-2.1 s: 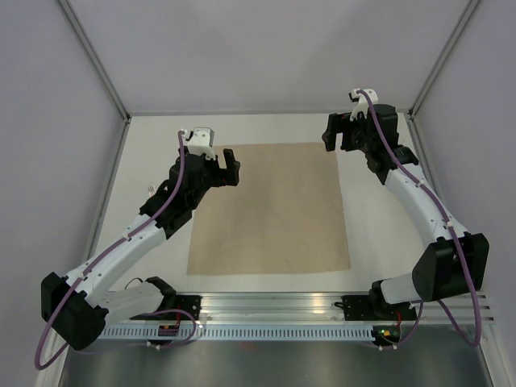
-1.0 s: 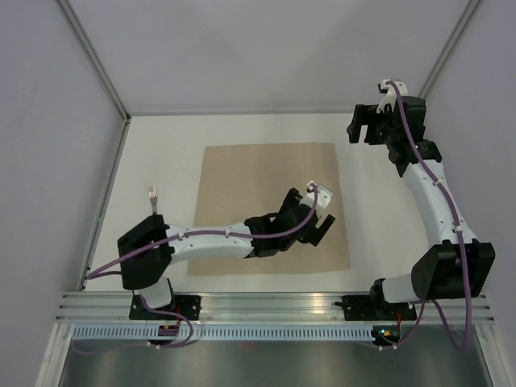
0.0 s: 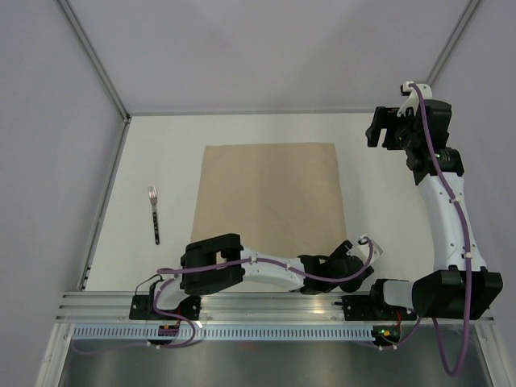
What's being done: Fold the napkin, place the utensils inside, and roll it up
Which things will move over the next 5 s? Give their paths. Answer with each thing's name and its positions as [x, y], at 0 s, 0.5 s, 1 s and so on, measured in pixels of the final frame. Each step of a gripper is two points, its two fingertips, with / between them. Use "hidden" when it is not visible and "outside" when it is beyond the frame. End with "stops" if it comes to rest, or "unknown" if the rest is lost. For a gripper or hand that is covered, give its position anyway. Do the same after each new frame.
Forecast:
robot's left gripper: [346, 259]/[358, 274] [347, 261]/[358, 274] [350, 265]/[355, 271] [352, 267]/[352, 267] [361, 267]/[362, 269] [346, 262]/[352, 269] [347, 264]/[353, 271] [349, 270]/[349, 270] [359, 270]/[359, 270] [354, 260]/[354, 260] [330, 218]/[330, 218]

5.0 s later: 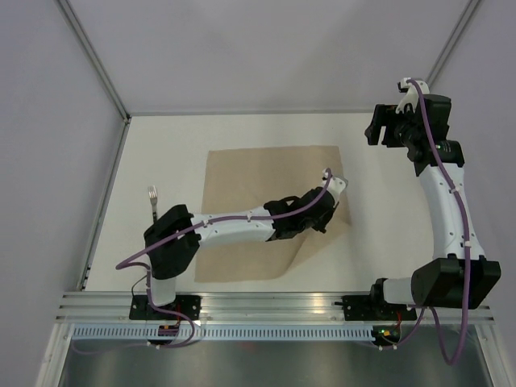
beige cloth napkin: [270, 210] [262, 202] [255, 197] [252, 195] [250, 193] stops
robot's left gripper: [328, 215]/[328, 215] [296, 173]/[296, 173] [264, 152]/[264, 152] [245, 144]/[245, 144] [235, 138]/[235, 138] [227, 137]/[227, 137] [222, 137]/[222, 137] [220, 138]/[220, 138] [220, 136]/[220, 136] [220, 141]/[220, 141] [219, 145]/[219, 145]
robot's right gripper: [367, 131]/[392, 130] [363, 125]/[386, 125] [359, 123]/[381, 123] [355, 125]/[376, 126] [352, 127]/[372, 128] [349, 128]/[369, 128] [347, 130]/[366, 130] stops

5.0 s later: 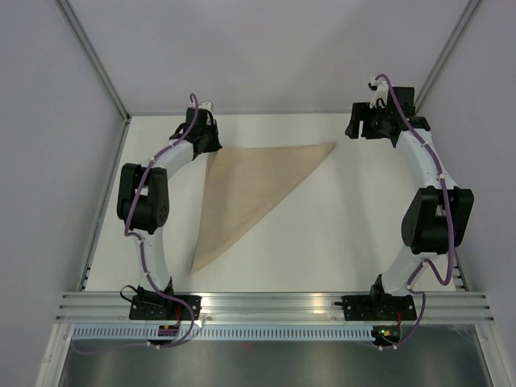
fork with dark handle: hidden hidden hidden hidden hidden [155, 214] [155, 214] [155, 214] [156, 214] [159, 210] [175, 190]
robot's left gripper: [219, 145]/[219, 145] [216, 146]/[216, 146] [214, 144]/[214, 144] [212, 148]/[214, 148] [202, 147]/[215, 144] [166, 191]/[180, 181] [148, 214]/[160, 204] [151, 220]/[161, 213] [154, 218]/[160, 214] [157, 213]/[158, 212] [162, 199]/[164, 198]
robot's right gripper: [347, 132]/[366, 131] [347, 132]/[366, 131] [347, 132]/[366, 131] [346, 134]/[366, 132] [344, 137]/[363, 135] [325, 151]/[341, 146] [319, 157]/[334, 152] [319, 159]/[333, 155] stops

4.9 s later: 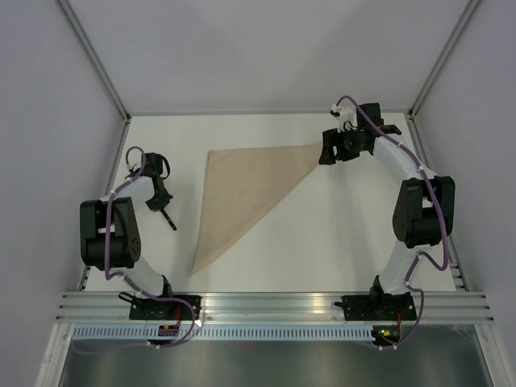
fork with dark handle: [160, 205] [220, 146] [261, 177] [265, 186] [268, 195] [270, 201] [269, 200] [268, 199] [266, 198] [265, 196] [266, 191]
robot's left gripper: [160, 208]/[161, 207] [220, 147]/[221, 147] [261, 179]/[262, 179] [271, 191]/[272, 192] [272, 199]/[273, 199] [270, 202]/[271, 203] [269, 202]/[270, 202] [267, 200]/[268, 201] [267, 199]/[268, 200] [264, 196]/[265, 197] [265, 190]/[266, 191]
robot's right gripper: [320, 162]/[335, 158] [324, 155]/[339, 151] [336, 148]/[352, 145] [336, 147]/[352, 145] [335, 149]/[351, 147] [335, 152]/[351, 149] stops

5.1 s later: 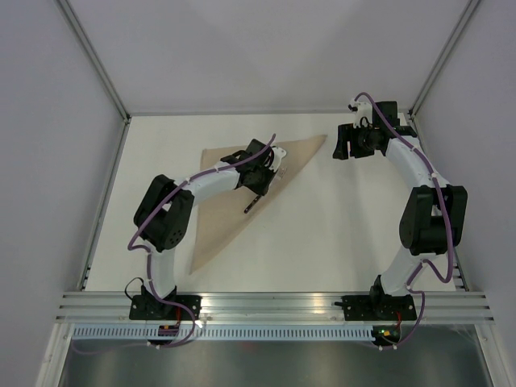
robot's left gripper: [265, 190]/[266, 191] [265, 197]/[266, 197] [265, 197]/[266, 198] [265, 197]/[266, 198] [263, 196]/[269, 200] [259, 187]/[271, 194] [206, 165]/[223, 162] [170, 154]/[188, 146] [166, 159]/[184, 150] stops
robot's right gripper: [334, 155]/[350, 153] [334, 156]/[350, 154] [334, 157]/[350, 155] [334, 157]/[350, 155] [334, 157]/[350, 155] [334, 157]/[349, 155] [285, 183]/[298, 171] [233, 269]/[234, 249] [216, 280]/[214, 263] [199, 283]/[198, 269] [196, 285]/[194, 274]

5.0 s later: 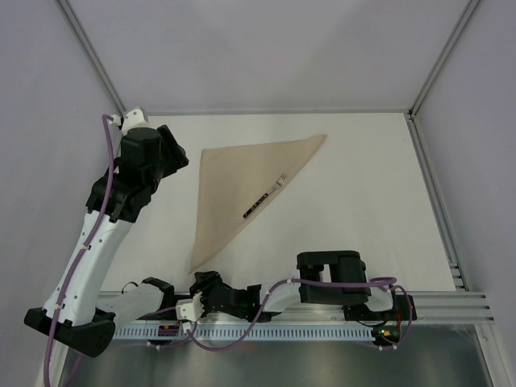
robot's left gripper: [164, 159]/[182, 150] [164, 159]/[182, 150] [164, 159]/[183, 151] [165, 162]/[184, 154] [157, 159]/[176, 149] [157, 151]/[175, 141] [149, 144]/[169, 131] stops
robot's right gripper: [196, 285]/[194, 274] [193, 281]/[192, 275] [192, 277]/[192, 277] [191, 252]/[191, 252] [197, 245]/[197, 245] [214, 219]/[214, 219] [208, 271]/[207, 257] [199, 281]/[198, 265] [193, 281]/[193, 265] [194, 271]/[194, 268] [193, 250]/[193, 250]

